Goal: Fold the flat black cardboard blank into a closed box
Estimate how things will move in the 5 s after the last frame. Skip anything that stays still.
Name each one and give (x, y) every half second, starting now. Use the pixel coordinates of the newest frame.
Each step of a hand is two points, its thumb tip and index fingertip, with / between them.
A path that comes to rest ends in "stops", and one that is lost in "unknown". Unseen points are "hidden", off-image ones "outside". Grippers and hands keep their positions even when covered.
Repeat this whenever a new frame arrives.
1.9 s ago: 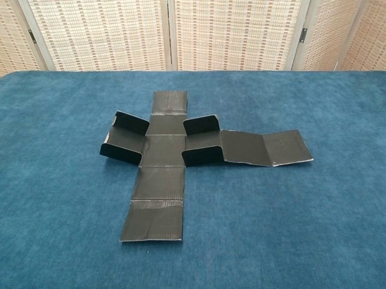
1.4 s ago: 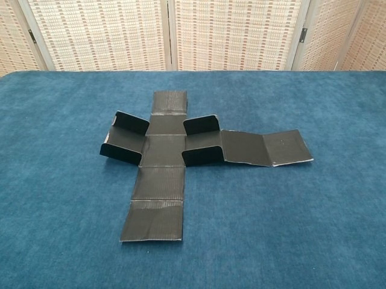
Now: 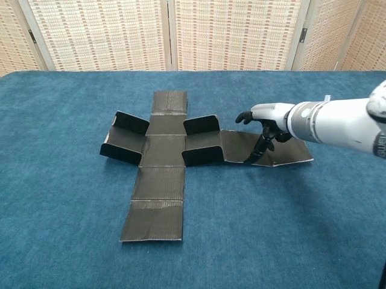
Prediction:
black cardboard box: (182, 160) (182, 160) (181, 161) (178, 164) (174, 169) (174, 170) (178, 171) (184, 176) (188, 176) (192, 183) (199, 182)
left robot hand: outside outside outside outside (42, 136)/(61, 97) (85, 157)/(109, 107) (111, 165)/(134, 110) (137, 167)/(155, 110) (142, 180)/(157, 127) (148, 187)/(158, 138) (155, 188)/(159, 144)
right robot hand: (244, 163)/(236, 122) (242, 167)/(234, 127) (242, 167)/(233, 128) (239, 163)/(228, 129) (233, 163)/(221, 127) (231, 162)/(217, 126) (229, 158)/(210, 122) (223, 149)/(191, 116) (214, 143)/(168, 115) (207, 141)/(153, 116) (205, 142)/(147, 114)

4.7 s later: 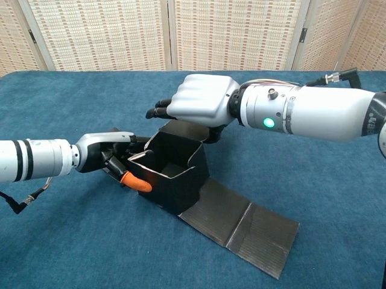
black cardboard box: (194, 187) (201, 179) (172, 144) (129, 91) (117, 75) (124, 85) (127, 97) (129, 104) (135, 120) (140, 132) (142, 137)
left robot hand: (150, 188)/(158, 143) (157, 188)/(160, 144) (134, 159)/(136, 122) (109, 101)/(113, 96) (102, 76)/(109, 86) (110, 91)/(112, 96) (114, 119)/(115, 107) (118, 139)/(120, 110) (123, 156)/(126, 117) (130, 172)/(134, 128) (133, 174)/(137, 130)
right robot hand: (204, 141)/(147, 116) (206, 142)/(147, 113) (225, 114)/(175, 69) (273, 74)/(251, 12) (240, 73)/(232, 0) (181, 72)/(166, 0) (175, 84)/(155, 13) (170, 101)/(137, 16) (178, 132)/(133, 58) (174, 144)/(123, 75) (172, 149)/(127, 100)

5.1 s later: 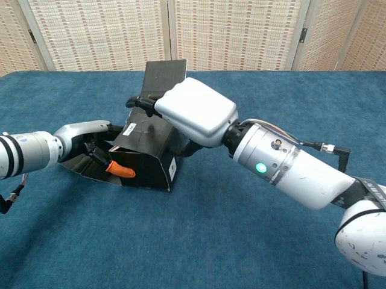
black cardboard box: (142, 138) (144, 140) (148, 144) (151, 145) (154, 145) (154, 144) (155, 146) (156, 146) (157, 146) (159, 148) (167, 142)
left robot hand: (134, 175)/(138, 131) (136, 176)/(140, 131) (136, 178)/(144, 131) (138, 179)/(145, 129) (140, 178)/(147, 128) (139, 179)/(148, 129) (142, 182)/(149, 130) (144, 182)/(150, 131) (146, 182)/(151, 131) (147, 183)/(151, 133) (142, 181)/(147, 137)
right robot hand: (171, 151)/(127, 105) (172, 153)/(140, 123) (177, 163)/(151, 140) (177, 164)/(153, 145) (179, 165)/(156, 147) (180, 168)/(155, 149) (182, 174)/(151, 153) (184, 172)/(152, 151) (188, 175)/(158, 155) (191, 178)/(167, 164) (200, 171)/(176, 157)

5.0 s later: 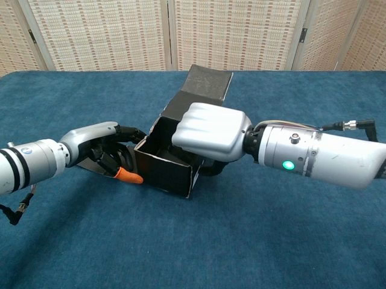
black cardboard box: (167, 142) (167, 144) (166, 144) (166, 144) (164, 135) (164, 131) (161, 128) (157, 119) (154, 93) (153, 66) (166, 85)
left robot hand: (142, 181)/(147, 137) (137, 172)/(145, 118) (121, 160)/(129, 100) (115, 153)/(123, 92) (113, 150)/(122, 91) (113, 153)/(125, 93) (107, 154)/(119, 95) (102, 144)/(112, 84) (100, 153)/(104, 133) (114, 196)/(128, 172) (88, 117)/(101, 92)
right robot hand: (200, 171)/(176, 157) (224, 163)/(176, 110) (245, 186)/(225, 125) (205, 190)/(209, 134) (191, 178)/(200, 127) (183, 173)/(197, 124) (175, 168)/(191, 121) (170, 155)/(185, 113) (162, 121)/(180, 90) (171, 88)/(192, 69) (191, 120)/(208, 92)

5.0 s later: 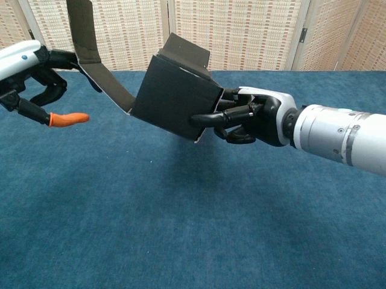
black cardboard box: (166, 85) (166, 107) (169, 126) (172, 141) (174, 150) (174, 154) (169, 157) (173, 142) (169, 136) (165, 133) (164, 133)
left robot hand: (88, 117)/(101, 92) (117, 114)/(132, 84) (133, 131)/(151, 103) (139, 160)/(159, 138) (145, 175)/(164, 156) (146, 187)/(162, 169) (142, 193)/(157, 178) (143, 181)/(155, 160) (126, 157)/(146, 125) (106, 139)/(127, 100) (104, 160)/(125, 100)
right robot hand: (191, 120)/(208, 92) (184, 140)/(199, 103) (186, 160)/(196, 117) (192, 179)/(197, 130) (195, 190)/(195, 138) (195, 197)/(194, 143) (193, 201)/(192, 145) (191, 191)/(195, 137) (185, 183)/(193, 131) (181, 185)/(190, 131) (195, 179)/(203, 121)

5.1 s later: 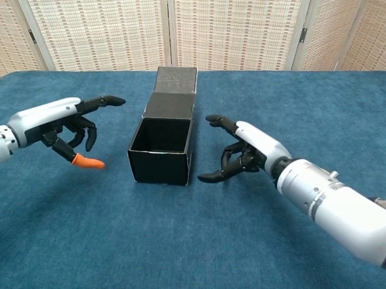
black cardboard box: (164, 133) (164, 133) (165, 132) (165, 125) (160, 110) (167, 99) (155, 139) (149, 154) (146, 159) (150, 159) (152, 153)
left robot hand: (104, 166)/(125, 102) (128, 170)/(138, 122) (142, 170)/(148, 125) (144, 164)/(148, 120) (139, 149)/(141, 107) (143, 156)/(145, 106) (135, 163)/(138, 120) (128, 172)/(134, 123) (115, 175)/(128, 117) (84, 158)/(107, 96) (78, 144)/(100, 77)
right robot hand: (198, 177)/(206, 118) (216, 122)/(224, 53) (229, 106)/(238, 37) (232, 112)/(244, 55) (226, 119)/(240, 82) (175, 89)/(181, 55) (143, 101)/(155, 58) (148, 137)/(142, 77) (153, 159)/(134, 91) (164, 168)/(136, 109) (168, 167)/(147, 132)

